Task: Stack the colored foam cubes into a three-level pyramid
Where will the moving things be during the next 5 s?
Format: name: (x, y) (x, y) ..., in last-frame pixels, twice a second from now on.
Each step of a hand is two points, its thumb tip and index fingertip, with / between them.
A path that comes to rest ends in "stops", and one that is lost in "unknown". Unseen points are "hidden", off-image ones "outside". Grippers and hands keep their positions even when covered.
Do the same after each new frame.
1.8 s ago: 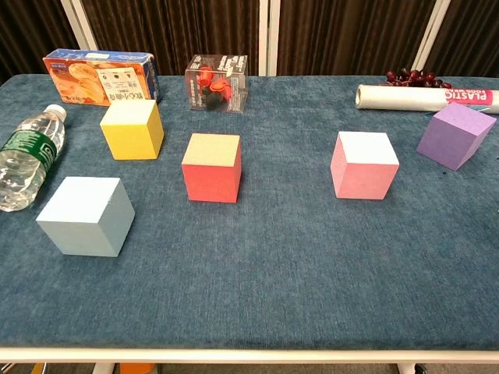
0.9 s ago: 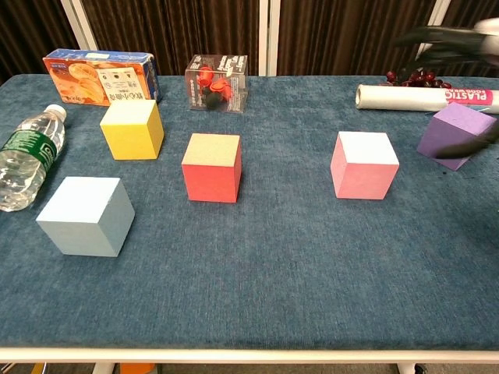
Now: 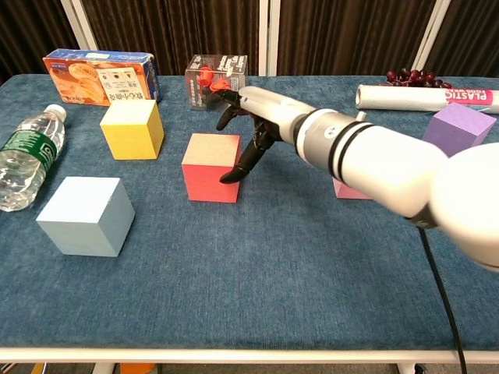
red foam cube: (212, 168) (238, 130) (274, 125) (274, 136) stops
pink foam cube: (363, 165) (363, 165) (363, 165) (363, 165) (363, 165) (363, 165) (362, 160) (358, 144) (345, 128) (327, 133) (320, 135)
right robot hand: (221, 181)/(207, 102) (246, 138)/(237, 70) (281, 130)/(270, 69) (281, 140)/(267, 79) (294, 129)/(276, 65) (401, 156)/(374, 72) (376, 162)/(357, 82) (357, 152)/(342, 78) (342, 134)/(327, 65) (325, 139)/(307, 74) (317, 140)/(300, 76)

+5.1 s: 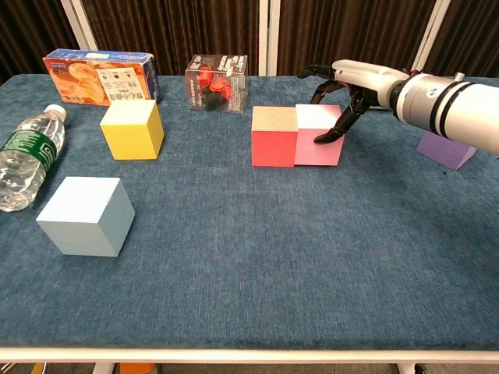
right robot hand: (315, 140)/(299, 76) (313, 144)/(296, 79) (313, 142)/(295, 78) (312, 141)/(293, 77) (311, 141)/(292, 77) (311, 142)/(291, 78) (309, 141)/(290, 78) (311, 139)/(292, 79) (310, 140)/(291, 80) (341, 106)/(321, 39) (418, 58)/(405, 5)

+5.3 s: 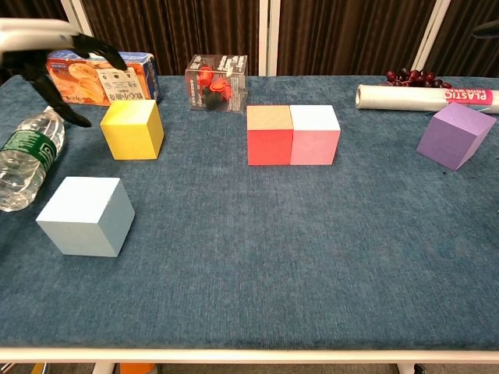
yellow foam cube: (133, 129) (133, 129) (150, 127) (191, 133) (218, 132) (222, 132) stops
left robot hand: (90, 125)/(125, 69) (119, 141)/(147, 96) (145, 141)/(166, 96) (189, 146)/(204, 99) (216, 145)/(230, 99) (221, 146)/(235, 101) (222, 148)/(238, 103) (224, 150)/(240, 104) (224, 149)/(243, 104) (220, 145)/(243, 97) (180, 121)/(209, 62)
right robot hand: (473, 32)/(468, 0) (476, 47)/(476, 0) (478, 54)/(476, 3) (489, 54)/(485, 4) outside outside outside outside outside (493, 76)/(483, 43) (460, 107)/(444, 63)

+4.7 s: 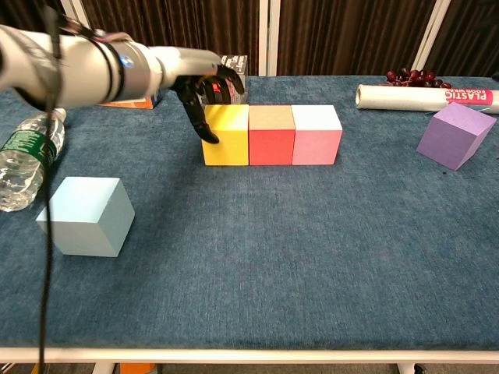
red foam cube: (271, 135) (271, 135) (271, 135) (270, 135) (262, 135) stops
pink foam cube: (316, 135) (316, 135) (316, 135) (314, 135) (306, 136) stops
light blue foam cube: (88, 217) (88, 217) (88, 217) (88, 217) (88, 217) (88, 217) (88, 217) (88, 217) (88, 217) (94, 186) (161, 95)
left robot hand: (218, 142)/(242, 92) (154, 107)/(188, 42) (131, 110)/(166, 44) (128, 112)/(163, 48) (127, 114)/(162, 50) (100, 113)/(138, 43) (31, 159)/(90, 79) (28, 228)/(92, 147) (54, 244)/(105, 176) (73, 208)/(104, 144) (141, 113)/(171, 53)
right robot hand: (493, 76)/(483, 43) (439, 127)/(417, 76) (379, 144)/(362, 98) (356, 154)/(343, 108) (344, 161)/(330, 113) (387, 135)/(366, 85) (478, 60)/(456, 25) (479, 61)/(458, 26) (478, 67)/(456, 33) (487, 62)/(466, 27) outside

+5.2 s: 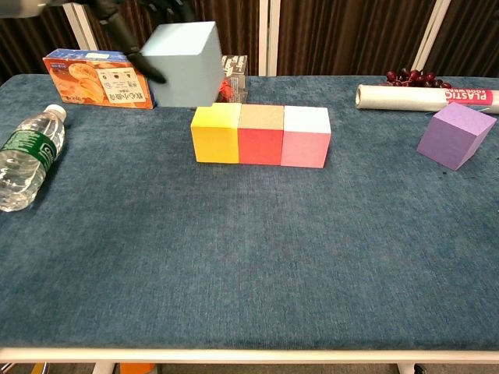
light blue foam cube: (184, 65) (219, 72) (233, 85) (239, 89) (240, 91) stops
left robot hand: (165, 81)/(193, 23) (204, 84)/(226, 33) (219, 96)/(241, 47) (227, 100)/(249, 53) (229, 102)/(248, 55) (227, 104)/(246, 58) (227, 104)/(246, 57) (229, 102)/(246, 55) (228, 105)/(245, 59) (226, 107)/(246, 60) (228, 107)/(248, 61)

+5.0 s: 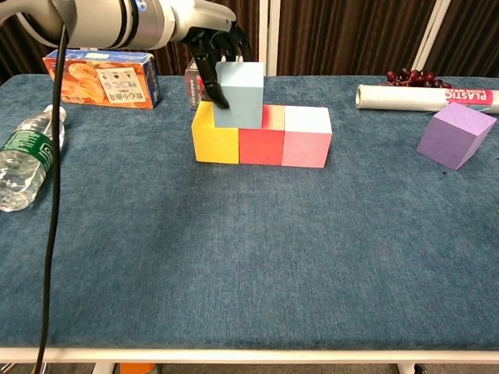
purple foam cube: (455, 136) (455, 136) (455, 136) (455, 136) (455, 136) (447, 131) (418, 129) (387, 137) (387, 137) (386, 132) (387, 108)
left robot hand: (228, 108)/(249, 61) (224, 108)/(253, 60) (182, 74)/(212, 14) (91, 77)/(117, 8) (54, 85)/(77, 11) (44, 81)/(63, 6) (25, 80)/(39, 4) (14, 82)/(27, 7) (12, 80)/(25, 4) (9, 78)/(22, 2) (6, 77)/(18, 2)
right robot hand: outside outside outside outside outside (462, 149)/(420, 81) (426, 146)/(395, 79) (398, 152)/(365, 90) (403, 143)/(364, 84) (403, 145)/(369, 102) (404, 122)/(382, 72)

